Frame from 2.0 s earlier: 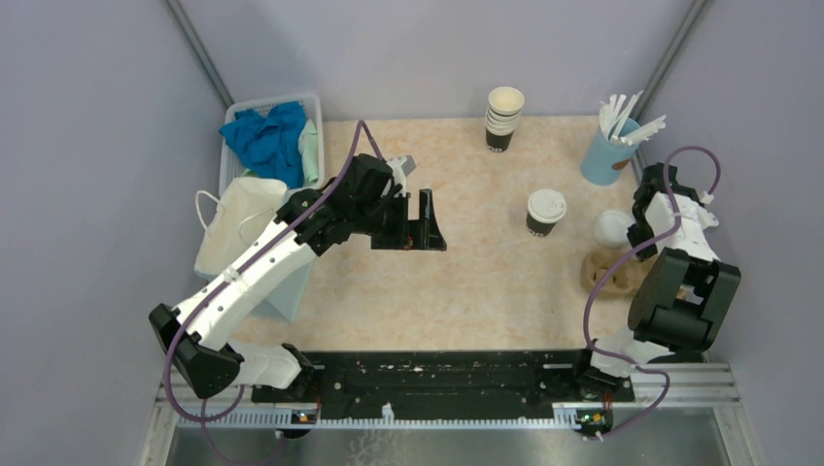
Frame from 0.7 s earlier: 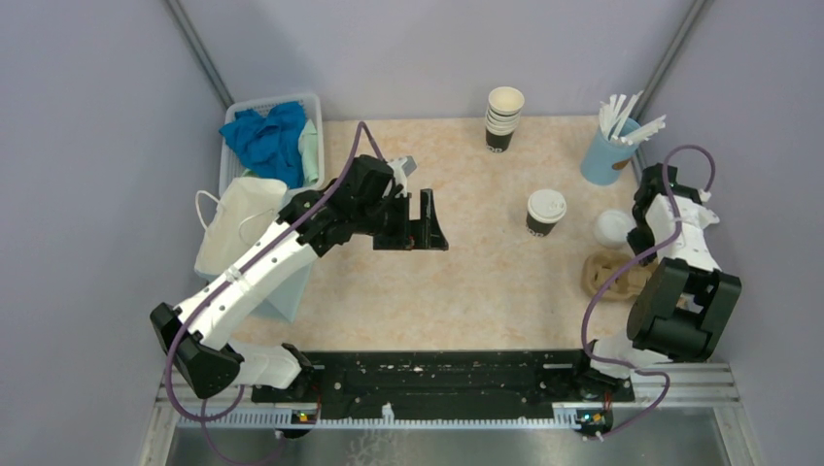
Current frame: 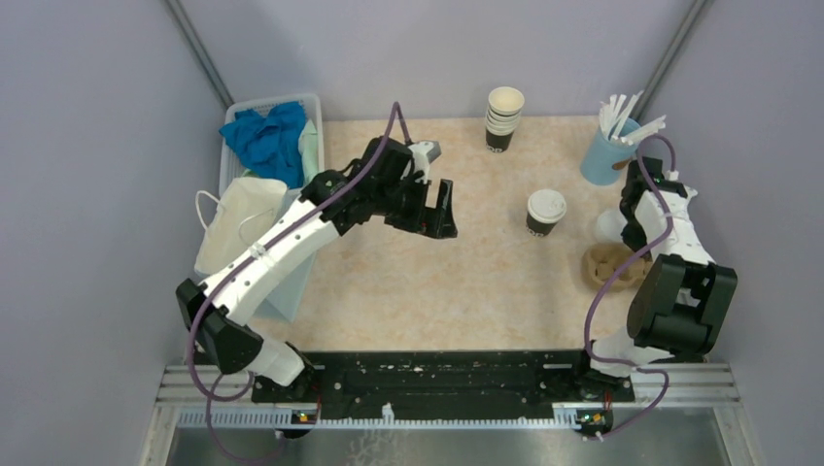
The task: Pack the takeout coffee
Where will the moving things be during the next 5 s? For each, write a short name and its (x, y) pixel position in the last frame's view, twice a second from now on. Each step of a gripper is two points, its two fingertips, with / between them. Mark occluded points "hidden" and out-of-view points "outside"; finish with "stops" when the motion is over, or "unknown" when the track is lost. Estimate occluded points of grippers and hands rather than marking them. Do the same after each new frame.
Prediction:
robot's left gripper: (422, 224)/(455, 233) (410, 197)/(439, 210) (406, 188)/(433, 196) (397, 182)/(424, 188) (394, 181)/(421, 185) (393, 180)/(420, 184) (393, 182)/(420, 186) (392, 185)/(419, 189) stops
robot's right gripper: (645, 256)/(648, 258) (598, 247)/(627, 258) (580, 250)/(592, 254) (587, 257)/(599, 262) (585, 260)/(596, 264) (588, 261)/(598, 265) (588, 261)/(595, 265) (593, 258)/(597, 261) (607, 258)/(610, 260) (616, 246)/(616, 246) (600, 246)/(624, 257)

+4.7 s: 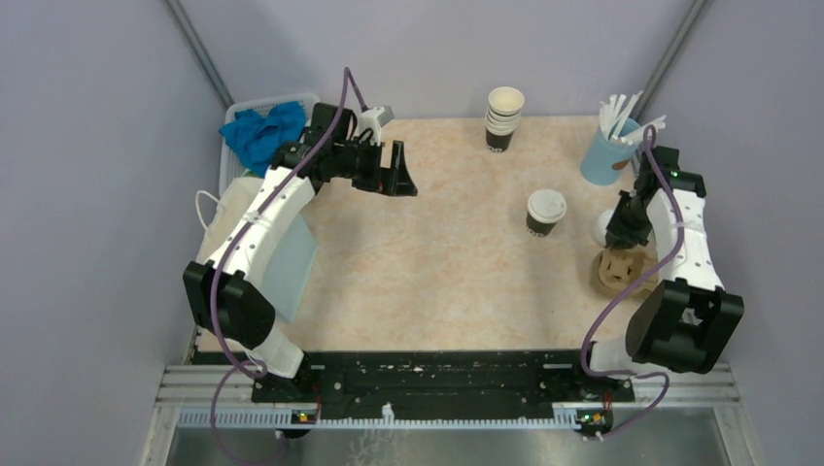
light blue paper bag: (257, 250) (257, 250) (257, 250) (257, 250) (257, 250) (257, 250) (264, 250) (333, 250) (400, 257) (411, 250) (452, 275)
brown cardboard cup carrier: (639, 273) (638, 273) (646, 272) (644, 263) (594, 247) (571, 240) (565, 238) (562, 232) (552, 215) (513, 184) (494, 166)
robot's left gripper: (389, 186)/(416, 191) (389, 186)/(415, 191) (386, 191)/(413, 196) (383, 191)/(411, 193) (308, 150)/(351, 149) (231, 197)/(280, 186) (260, 220)/(273, 218) (356, 220)/(356, 220) (431, 256)/(434, 259) (423, 208)/(445, 221) (444, 185)/(447, 186)
robot's right gripper: (607, 246)/(611, 248) (594, 256)/(618, 265) (616, 260)/(617, 261) (633, 232)/(635, 233) (580, 234)/(582, 235) (566, 233)/(567, 233) (561, 234)/(562, 234) (558, 228)/(559, 228) (550, 216)/(551, 216) (513, 178)/(513, 179) (494, 152)/(495, 153)

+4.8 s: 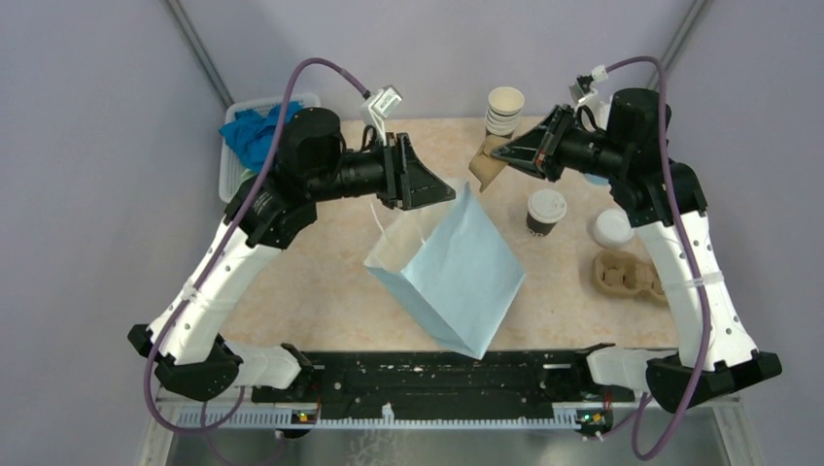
light blue paper bag: (449, 268) (456, 289) (438, 280) (415, 253) (392, 172) (400, 198) (403, 208) stops
brown cardboard cup carrier: (489, 162) (503, 172) (507, 178) (510, 183) (510, 187) (511, 189) (507, 191) (509, 199) stops
robot's left gripper: (444, 188)/(454, 191) (426, 185)/(457, 192) (392, 234)/(414, 233) (392, 186)/(392, 186) (408, 188)/(408, 188) (417, 201)/(438, 210) (413, 158)/(444, 164) (502, 190)/(519, 202) (513, 193)/(526, 205) (509, 199)/(514, 203) (510, 202)/(510, 202)
robot's right gripper: (493, 153)/(493, 154) (503, 164)/(504, 165) (509, 176)/(510, 177) (507, 181)/(508, 181) (507, 183)/(508, 184) (510, 186)/(511, 186) (507, 182)/(508, 183) stops

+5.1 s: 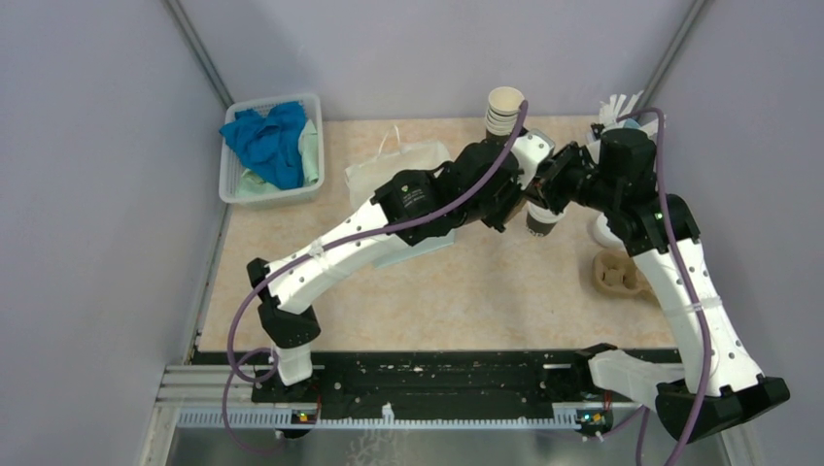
brown cardboard cup carrier: (514, 203) (503, 206) (503, 217) (505, 220) (505, 221) (480, 218) (465, 190) (466, 176) (461, 178) (461, 173) (466, 145)
robot's left gripper: (511, 202)/(511, 202) (466, 175)/(487, 180) (487, 188)/(502, 193) (500, 203)/(510, 207) (504, 203)/(505, 203) (482, 200)/(482, 200) (423, 166)/(423, 166) (419, 159)/(419, 159) (409, 165)/(409, 165) (399, 170)/(408, 166) (359, 174)/(392, 164)
robot's right gripper: (506, 181)/(506, 182) (503, 188)/(504, 189) (501, 195)/(501, 196) (500, 195)/(501, 196) (500, 196)/(501, 197) (495, 185)/(512, 209) (514, 211)/(526, 225) (512, 202)/(514, 212) (514, 188)/(513, 194) (514, 185)/(513, 186) (519, 145)/(520, 146)

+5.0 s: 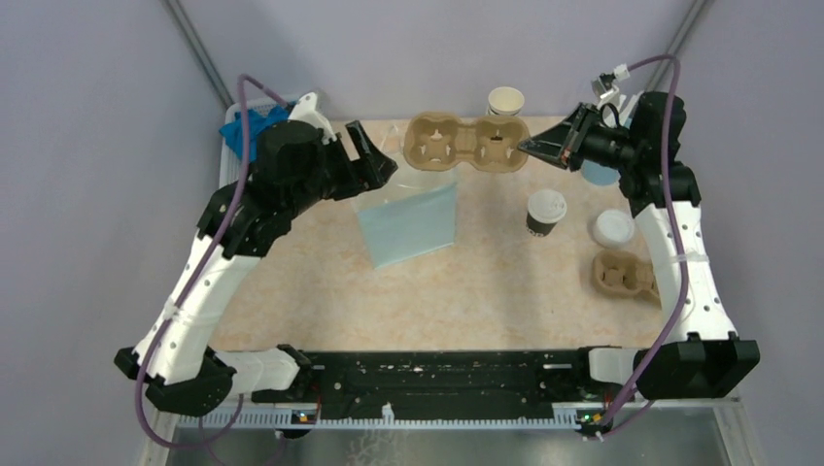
light blue paper bag: (403, 206) (406, 209) (411, 213) (416, 217) (420, 219) (421, 221) (421, 223) stops
brown cardboard cup carrier: (466, 143) (472, 150) (472, 158) (472, 166) (459, 176) (435, 183) (418, 194) (414, 197) (414, 199) stops
robot's left gripper: (361, 174)/(394, 164) (392, 189)/(401, 187) (414, 206)/(414, 206) (413, 210)/(413, 210) (413, 210)/(413, 210) (415, 209)/(415, 209) (402, 209)/(420, 208) (348, 221)/(374, 209) (366, 222)/(376, 218) (373, 220)/(379, 218) (374, 220)/(380, 218)
robot's right gripper: (520, 145)/(520, 145) (515, 147)/(515, 147) (502, 155)/(502, 155) (511, 152)/(512, 152) (498, 166)/(498, 166) (475, 163)/(476, 163) (453, 177)/(454, 177) (451, 176)/(451, 176) (449, 182)/(449, 182) (453, 183)/(453, 183) (446, 186)/(446, 186)

